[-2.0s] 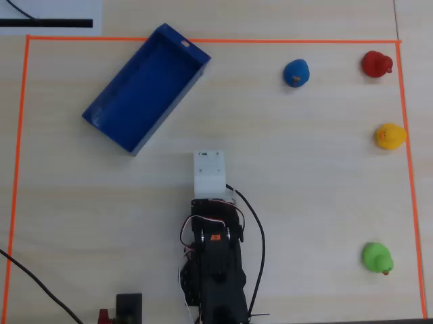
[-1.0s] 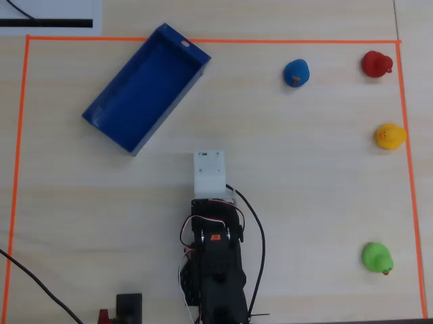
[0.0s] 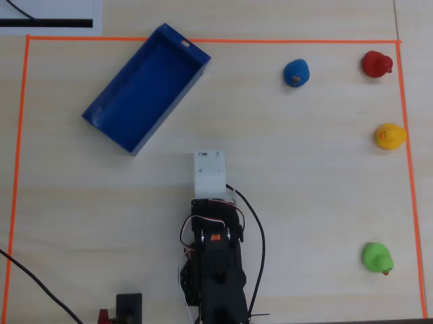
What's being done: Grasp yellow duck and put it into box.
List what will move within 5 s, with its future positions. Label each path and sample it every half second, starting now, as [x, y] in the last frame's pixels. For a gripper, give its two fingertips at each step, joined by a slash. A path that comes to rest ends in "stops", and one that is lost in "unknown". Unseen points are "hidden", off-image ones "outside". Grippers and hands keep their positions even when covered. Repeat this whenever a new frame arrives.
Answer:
black robot gripper: [208, 194]/[213, 194] [212, 186]/[218, 186] [217, 178]/[223, 178] [274, 116]/[288, 132] [394, 108]/[399, 139] [383, 124]/[396, 148] [383, 126]/[397, 147] [385, 124]/[398, 144] [388, 121]/[400, 141] [366, 121]/[378, 138] [339, 122]/[350, 135]

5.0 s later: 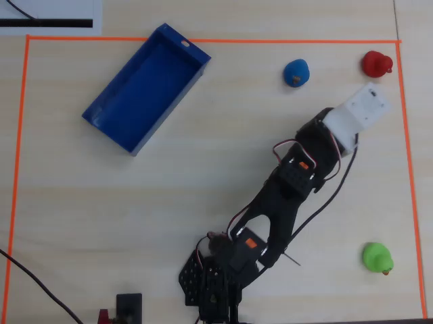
yellow rubber duck: hidden [194, 137] hidden hidden hidden [142, 115] stops
black robot gripper: [339, 122]/[350, 135] [230, 129]/[245, 134] [174, 127]/[192, 127] [154, 117]/[174, 117] [135, 108]/[156, 107] [135, 90]/[158, 90] [199, 98]/[216, 101] [208, 178]/[214, 178] [208, 192]/[213, 192] stops

